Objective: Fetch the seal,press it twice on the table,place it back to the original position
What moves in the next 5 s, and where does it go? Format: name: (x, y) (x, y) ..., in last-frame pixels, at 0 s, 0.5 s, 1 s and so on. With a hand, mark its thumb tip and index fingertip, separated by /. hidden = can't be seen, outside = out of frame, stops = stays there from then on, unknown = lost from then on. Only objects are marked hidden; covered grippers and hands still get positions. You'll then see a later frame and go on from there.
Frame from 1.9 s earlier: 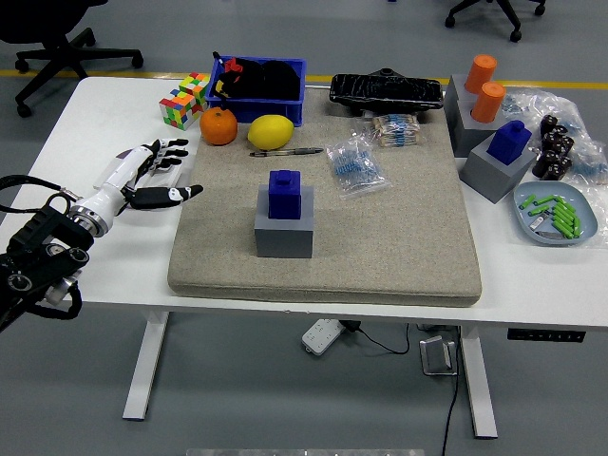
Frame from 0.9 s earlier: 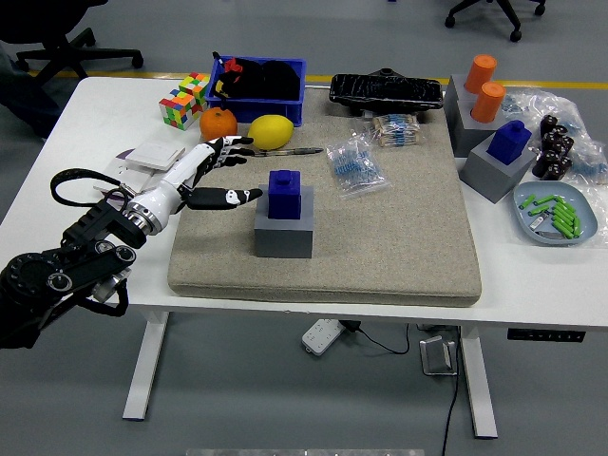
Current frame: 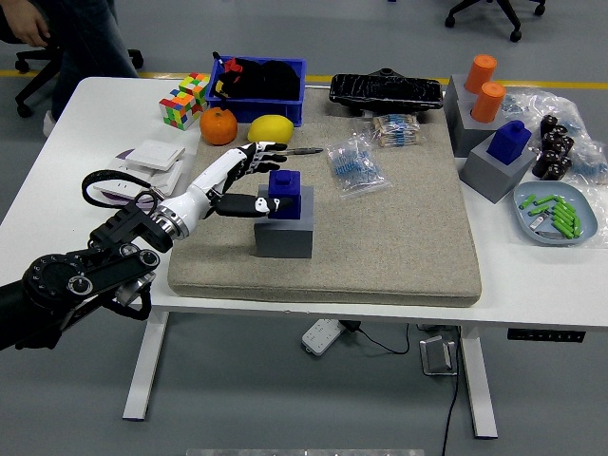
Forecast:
blue block seal: (284, 195) (284, 195) (284, 196) (286, 194) (276, 183) (228, 183) (202, 199) (206, 210) (202, 213) (207, 205) (231, 169)
black and white robot hand: (292, 201)/(286, 146) (297, 213)/(295, 156) (296, 215)/(298, 165) (297, 211)/(298, 170) (288, 197)/(282, 157) (240, 194)/(231, 157) (216, 208)/(199, 173) (218, 219)/(202, 184) (215, 222)/(197, 188) (219, 215)/(202, 179) (244, 181)/(227, 141)

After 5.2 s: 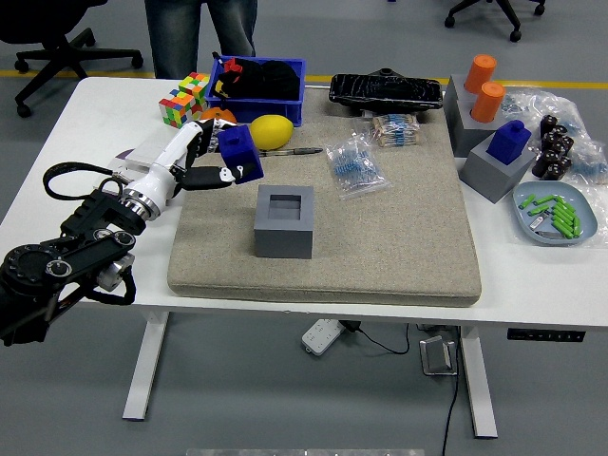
blue block seal: (240, 155) (278, 180) (279, 185) (285, 192) stops
black and white robot hand: (254, 167)/(237, 125) (288, 196)/(283, 154) (289, 200)/(285, 158) (294, 207)/(291, 165) (298, 209)/(294, 166) (297, 207)/(293, 166) (296, 206)/(293, 165) (294, 211)/(295, 170) (293, 213)/(295, 172) (291, 210)/(295, 169) (290, 199)/(292, 156)

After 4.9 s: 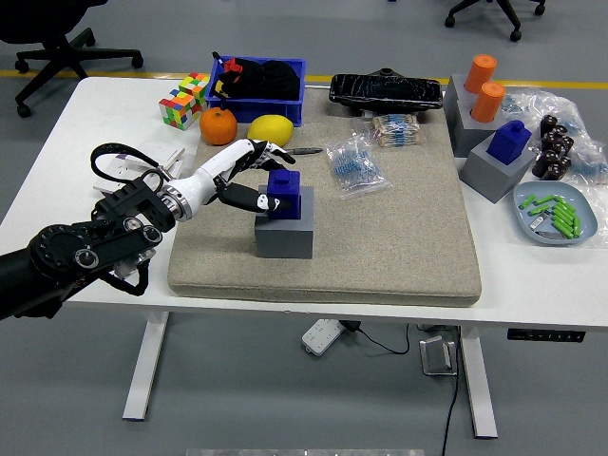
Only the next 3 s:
black and white robot hand: (290, 204)/(294, 162) (293, 177)/(285, 134) (212, 136)/(191, 99) (116, 125)/(84, 98) (116, 135)/(87, 109) (107, 134)/(78, 110) (104, 136)/(76, 113)

